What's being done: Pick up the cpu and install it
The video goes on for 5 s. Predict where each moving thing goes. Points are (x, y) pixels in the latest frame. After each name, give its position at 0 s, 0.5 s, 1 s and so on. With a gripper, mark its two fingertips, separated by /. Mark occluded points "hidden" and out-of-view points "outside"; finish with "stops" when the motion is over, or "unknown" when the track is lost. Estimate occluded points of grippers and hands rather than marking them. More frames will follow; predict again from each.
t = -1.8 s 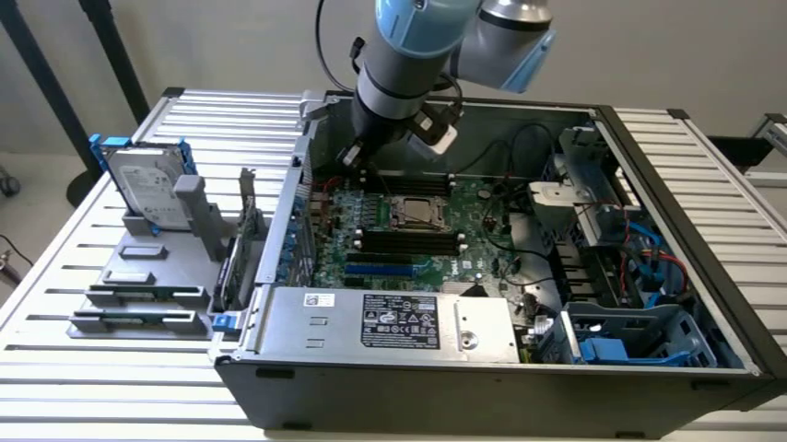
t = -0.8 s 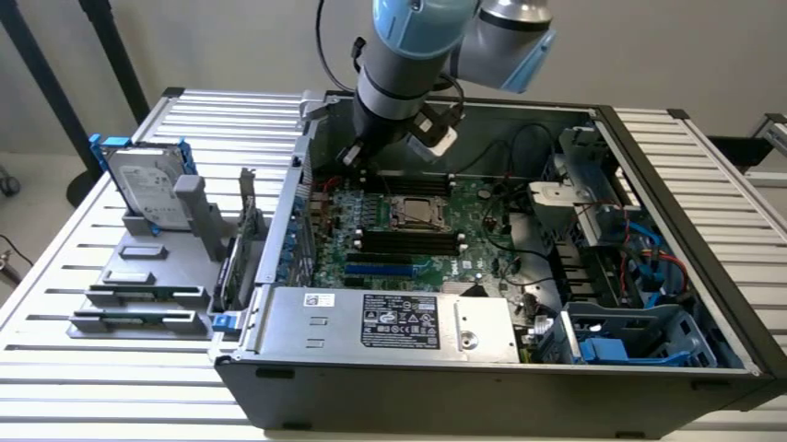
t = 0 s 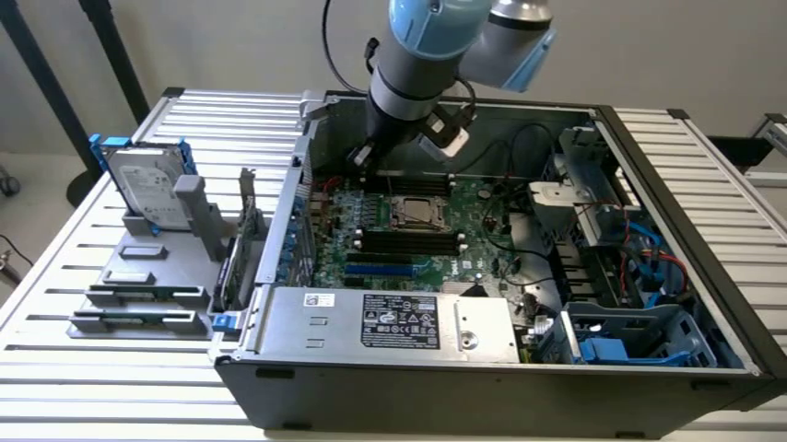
thin metal CPU socket lever: (390, 183) (396, 184) (402, 184) stops
gripper: (376, 165)/(377, 165) (386, 165)/(387, 165) (394, 166)/(394, 166) (394, 170)/(394, 170) (396, 174)/(396, 173) (398, 176)/(398, 176) (395, 179)/(395, 179) (394, 182)/(394, 182) (395, 185)/(395, 185) stops

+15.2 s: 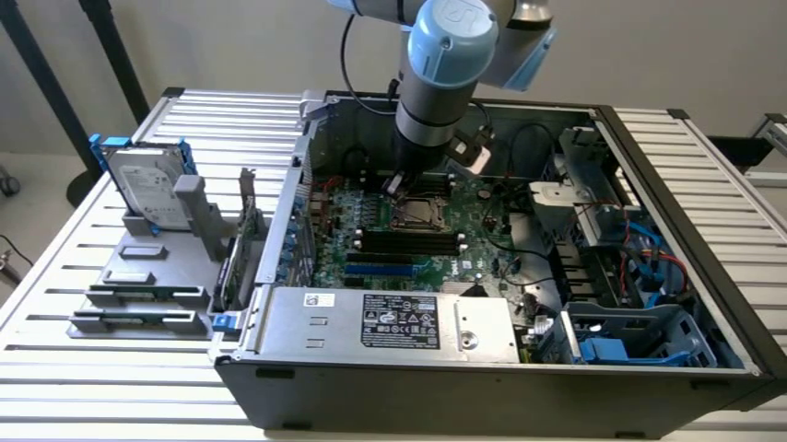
gripper: (405, 195)/(405, 194) (406, 195)/(406, 195) (407, 195)/(408, 195) (409, 196)/(409, 196) (410, 196)/(410, 196) (412, 196)/(412, 196) (414, 196)/(414, 196) (416, 196)/(416, 196) (419, 197)/(419, 196) stops

